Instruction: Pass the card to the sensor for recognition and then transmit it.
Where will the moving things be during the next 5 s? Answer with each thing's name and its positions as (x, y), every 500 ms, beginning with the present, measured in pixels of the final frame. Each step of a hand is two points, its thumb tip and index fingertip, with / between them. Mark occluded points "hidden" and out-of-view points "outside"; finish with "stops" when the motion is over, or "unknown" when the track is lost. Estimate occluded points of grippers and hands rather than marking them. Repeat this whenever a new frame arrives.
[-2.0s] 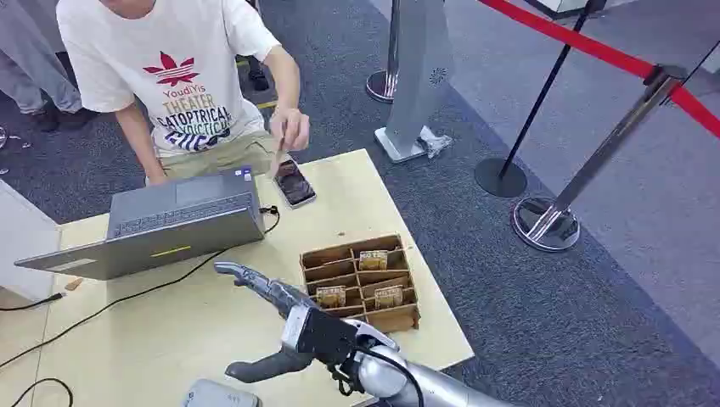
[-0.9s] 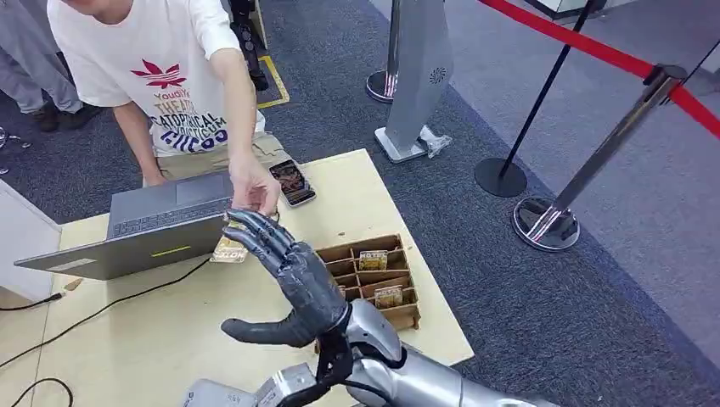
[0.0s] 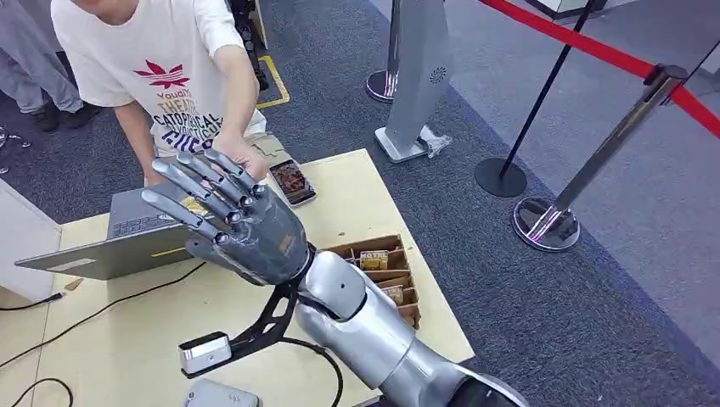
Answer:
yellow hotel key card: (199, 210) (193, 219) (202, 219) (205, 216) (172, 257) hidden hidden hidden (186, 403) (225, 396) (220, 375)
five-fingered robot hand: (187, 244)/(143, 195) (188, 235)/(156, 184) (205, 229)/(198, 214) (202, 225)/(200, 211) (165, 250)/(161, 228) (148, 362)/(130, 350) (154, 405)/(134, 404) (164, 405)/(143, 400) (183, 405)/(180, 372) (216, 391)/(215, 363) (212, 368)/(210, 345)
human hand on the right: (212, 189)/(231, 197) (213, 191)/(232, 199) (219, 191)/(240, 198) (228, 191)/(252, 195) (352, 186)/(360, 184) (357, 184)/(363, 185) stops
human hand on the left: (165, 182)/(154, 189) (165, 181)/(154, 189) (165, 181)/(155, 188) (167, 181)/(156, 188) (178, 177)/(168, 181) (191, 164)/(185, 183) (195, 158)/(188, 182) (180, 170)/(165, 195) (195, 161)/(191, 186) stops

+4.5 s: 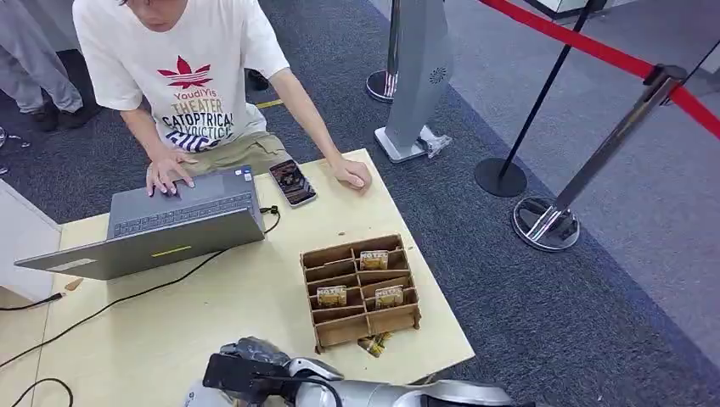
yellow hotel key card: (225, 396) (220, 375) (215, 353) (201, 314) (206, 205) (228, 142) (239, 142) (271, 152) (336, 175) (348, 193) (350, 198)
five-fingered robot hand: (216, 391)/(215, 363) (212, 368)/(210, 345) (208, 345)/(204, 327) (197, 304)/(192, 287) (202, 190)/(202, 174) (221, 133)/(218, 117) (229, 138)/(226, 115) (230, 164)/(234, 119) (219, 223)/(244, 133) (263, 260)/(273, 182) (294, 270)/(289, 226)
human hand on the right: (359, 183)/(364, 186) (359, 183)/(364, 186) (359, 183)/(364, 186) (359, 183)/(364, 186) (353, 182)/(361, 182) (248, 146)/(260, 164) (238, 160)/(260, 166) (261, 168)/(284, 168) (334, 170)/(343, 173) (339, 191)/(352, 189) (340, 197)/(357, 191)
human hand on the left: (197, 161)/(192, 186) (196, 161)/(191, 184) (195, 161)/(189, 183) (195, 161)/(188, 182) (167, 163)/(156, 178) (173, 179)/(159, 186) (173, 179)/(159, 186) (173, 179)/(159, 186) (173, 179)/(160, 186) (177, 178)/(162, 186) (191, 154)/(187, 168)

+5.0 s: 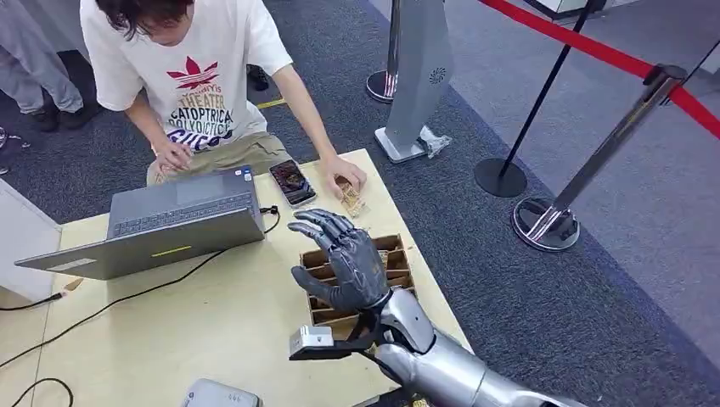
wooden slotted card organizer: (360, 291) (360, 291) (360, 291) (360, 291) (360, 292) (360, 294) (363, 305) (363, 311) stops
five-fingered robot hand: (294, 270)/(289, 226) (301, 274)/(297, 235) (309, 278)/(306, 245) (317, 282)/(314, 254) (324, 278)/(321, 259) (330, 274)/(326, 262) (330, 270)/(326, 257) (321, 249)/(316, 239) (310, 236)/(306, 225) (295, 240)/(288, 200) (298, 255)/(288, 200)
human hand on the left: (191, 154)/(187, 168) (190, 160)/(181, 176) (189, 165)/(175, 184) (188, 171)/(169, 192) (193, 168)/(176, 189) (197, 165)/(182, 187) stops

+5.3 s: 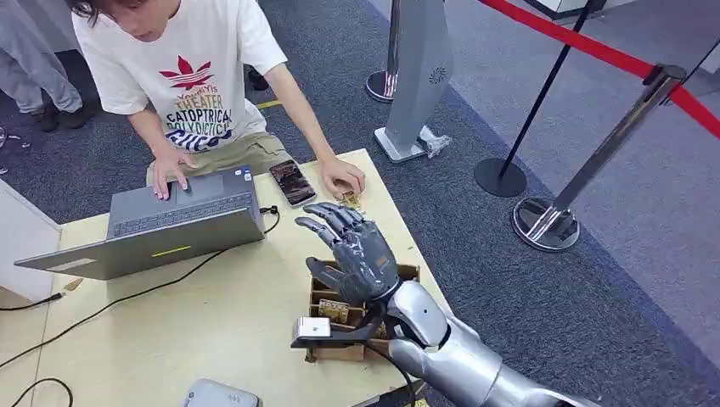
five-fingered robot hand: (308, 261)/(296, 220) (305, 279)/(291, 248) (305, 286)/(295, 262) (314, 280)/(297, 239) (316, 273)/(300, 237) (316, 275)/(294, 230) (315, 273)/(303, 252) (314, 275)/(300, 253) (320, 270)/(307, 248) (325, 266)/(311, 242) (325, 265)/(308, 236)
human hand on the right: (339, 197)/(357, 193) (339, 198)/(357, 195) (338, 198)/(356, 196) (336, 199)/(352, 198) (350, 197)/(366, 198) (357, 200)/(368, 201) (352, 200)/(363, 203) (371, 235)/(401, 239) (376, 239)/(401, 250) (380, 241)/(401, 258) (379, 238)/(400, 252)

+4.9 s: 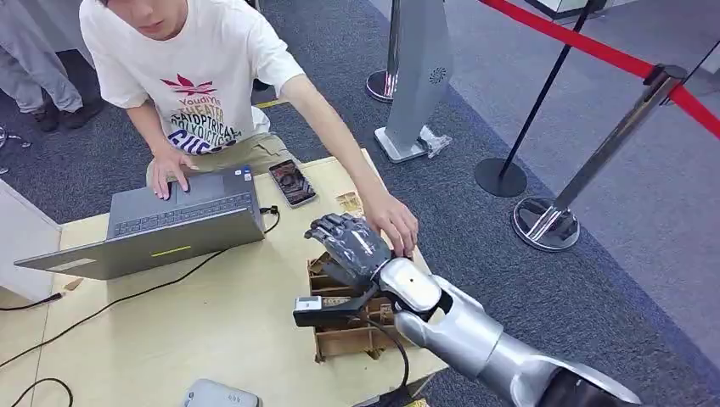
wooden slotted card organizer: (363, 304) (364, 300) (364, 296) (364, 296) (364, 296) (365, 296) (365, 294) (363, 292) (361, 290) stops
yellow hotel key card: (325, 269) (324, 268) (322, 267) (322, 266) (322, 266) (322, 266) (321, 265) (320, 263) (318, 260) stops
five-fingered robot hand: (324, 265)/(306, 235) (328, 261)/(316, 241) (331, 257)/(325, 246) (334, 256)/(330, 246) (337, 261)/(319, 221) (337, 262)/(313, 215) (331, 259)/(309, 219) (326, 255)/(309, 223) (324, 253)/(312, 232) (321, 253)/(313, 240) (321, 252)/(315, 244)
human hand on the right: (379, 239)/(399, 254) (380, 233)/(402, 243) (380, 227)/(404, 232) (385, 223)/(410, 227) (385, 228)/(408, 237) (385, 230)/(407, 241) (383, 227)/(403, 237) (381, 223)/(399, 232) stops

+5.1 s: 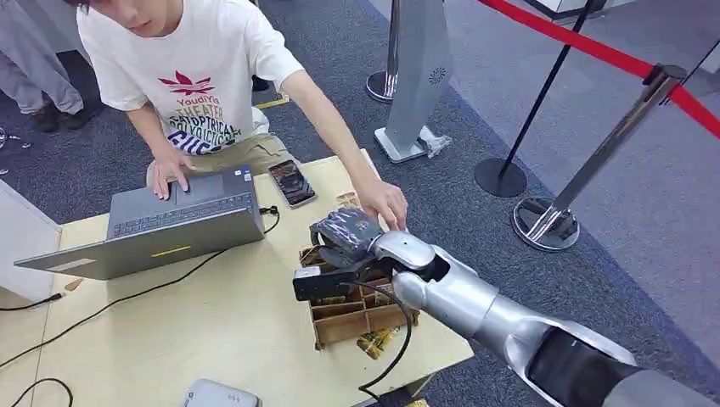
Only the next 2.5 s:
yellow hotel key card: (315, 257) (295, 245) (269, 229) (247, 217) (232, 207) (339, 168)
five-fingered robot hand: (321, 252)/(315, 244) (302, 237)/(294, 233) (277, 221)/(269, 217) (254, 206)/(248, 201) (250, 197)/(234, 188) (258, 211)/(234, 172)
human hand on the right: (378, 221)/(396, 233) (370, 213)/(393, 221) (311, 197)/(332, 213) (249, 189)/(270, 205) (237, 195)/(254, 202) (336, 159)/(348, 159)

